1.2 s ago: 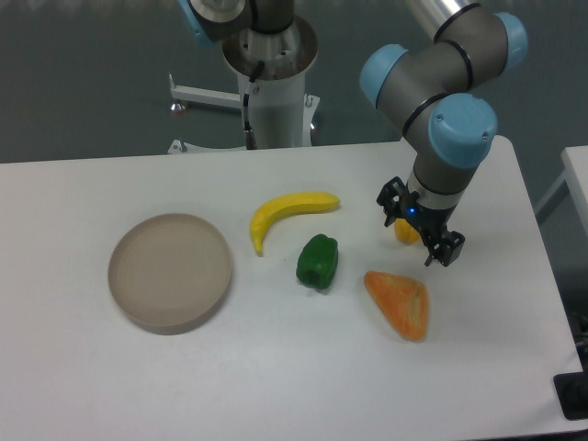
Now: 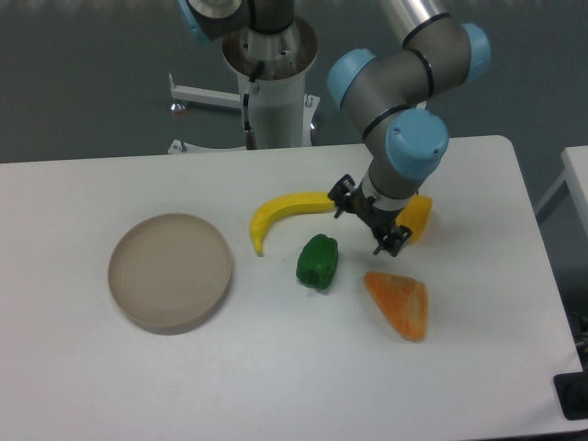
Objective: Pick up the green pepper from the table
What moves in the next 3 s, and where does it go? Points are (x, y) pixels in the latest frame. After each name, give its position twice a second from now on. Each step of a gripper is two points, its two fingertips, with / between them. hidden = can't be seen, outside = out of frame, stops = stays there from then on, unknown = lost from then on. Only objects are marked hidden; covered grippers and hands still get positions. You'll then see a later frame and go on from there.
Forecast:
green pepper: (318, 262) (318, 262) (318, 262) (319, 263) (343, 266) (379, 253) (409, 239)
gripper: (375, 248)/(338, 215) (351, 259)/(313, 229) (343, 263)/(302, 240) (338, 278)/(297, 263) (339, 275)/(332, 273) (387, 261)/(379, 258) (415, 246)/(407, 239)

